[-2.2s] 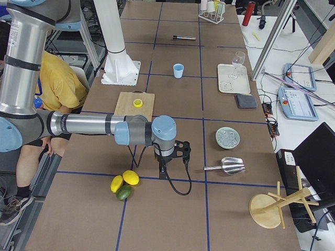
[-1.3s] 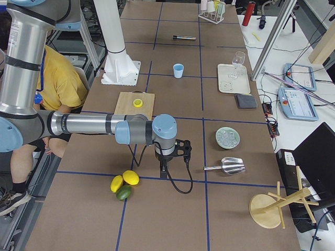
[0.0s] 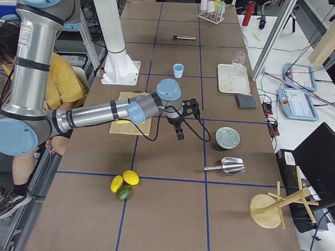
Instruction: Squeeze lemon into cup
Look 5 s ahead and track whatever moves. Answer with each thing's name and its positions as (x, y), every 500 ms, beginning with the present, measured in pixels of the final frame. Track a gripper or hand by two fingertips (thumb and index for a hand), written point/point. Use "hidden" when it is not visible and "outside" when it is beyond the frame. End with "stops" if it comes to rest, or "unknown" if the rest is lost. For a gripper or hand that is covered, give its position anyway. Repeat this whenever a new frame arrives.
yellow lemon slice: hidden hidden (138, 102) (138, 102) (138, 102) (138, 102) (138, 102) (138, 101) (138, 99) (139, 96) (147, 83)
human hand on the left: (47, 146)/(51, 152) (49, 150)/(53, 153) (51, 154)/(54, 153) (45, 154)/(44, 155) (39, 153)/(34, 157) outside outside outside outside outside outside
robot's right gripper: (177, 122)/(181, 137) (168, 101)/(171, 114) (155, 95)/(155, 106) (144, 92)/(144, 102) (141, 96)/(140, 105) (140, 98)/(140, 107) (140, 98)/(139, 108) (140, 100)/(139, 108) (140, 100)/(139, 107) (141, 95)/(141, 100) (146, 83)/(146, 87)

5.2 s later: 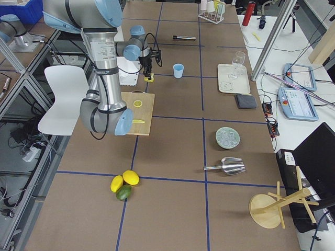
yellow lemon slice: (149, 78) (165, 68) (177, 61) (178, 64) (178, 68) (178, 70) hidden hidden (178, 70) stops
robot's left gripper: outside/(181, 1) outside/(181, 1) outside/(181, 1) outside/(181, 1) outside/(181, 1) outside/(181, 1) outside outside outside (197, 4)/(193, 7) (192, 17)/(190, 20)
robot's right gripper: (151, 77)/(150, 80) (169, 62)/(168, 65) (180, 59)/(179, 62) (180, 63)/(179, 65) (179, 60)/(178, 66) (182, 60)/(181, 68) (194, 72)/(197, 81) (198, 113)/(202, 125) (179, 149)/(182, 165) (168, 159)/(170, 177) (165, 161)/(166, 179)

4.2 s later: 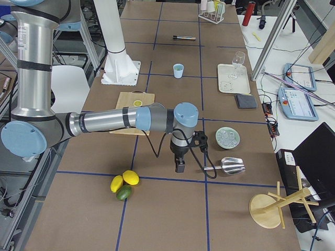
metal muddler with black tip: (184, 38) (184, 38) (184, 38) (184, 38) (184, 38) (184, 38) (184, 38) (184, 37) (185, 37) (186, 36) (194, 36)
robot's left gripper: outside (195, 8)/(192, 12) (190, 21)/(189, 25) (186, 30)/(187, 34) (188, 34)/(188, 38) (190, 37)/(190, 41) (191, 38)/(190, 41) (190, 38)/(190, 42) (190, 40)/(190, 41) (191, 38)/(191, 40) (205, 34)/(204, 35)
robot's right gripper: (174, 154)/(177, 171) (166, 160)/(168, 178) (165, 161)/(166, 180) stops

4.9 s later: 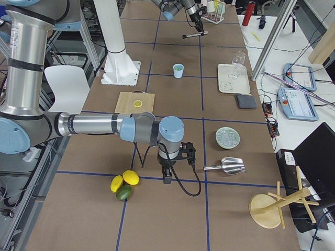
metal muddler with black tip: (195, 35) (193, 38) (192, 40) (190, 44) (187, 51) (184, 58) (183, 59) (183, 58) (187, 54) (194, 49) (194, 41)
robot's left gripper: (201, 35)/(201, 37) (209, 28)/(207, 28) (204, 25)/(201, 26) (194, 41)/(190, 41) (190, 49)/(187, 50) (189, 54)/(186, 55) (186, 60)/(183, 61) (187, 57)/(184, 58) (193, 46)/(190, 47) (202, 46)/(199, 47) (204, 46)/(202, 48)
robot's right gripper: (164, 162)/(166, 181) (164, 163)/(165, 182) (163, 164)/(164, 183) (163, 165)/(164, 184) (163, 166)/(163, 185) stops

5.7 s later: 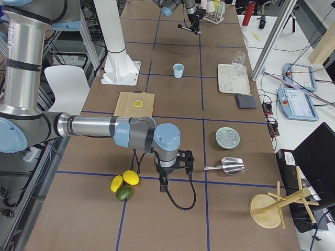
metal muddler with black tip: (189, 29) (187, 33) (185, 36) (183, 39) stops
human hand on the left: outside outside outside (47, 164)/(48, 170) (40, 155)/(39, 161) (33, 148)/(30, 152) outside outside outside outside outside
robot's left gripper: (196, 34)/(195, 36) (192, 34)/(192, 36) (190, 38)/(190, 40) (189, 41)/(189, 43) (189, 37)/(187, 43) (194, 14)/(190, 20) outside outside stops

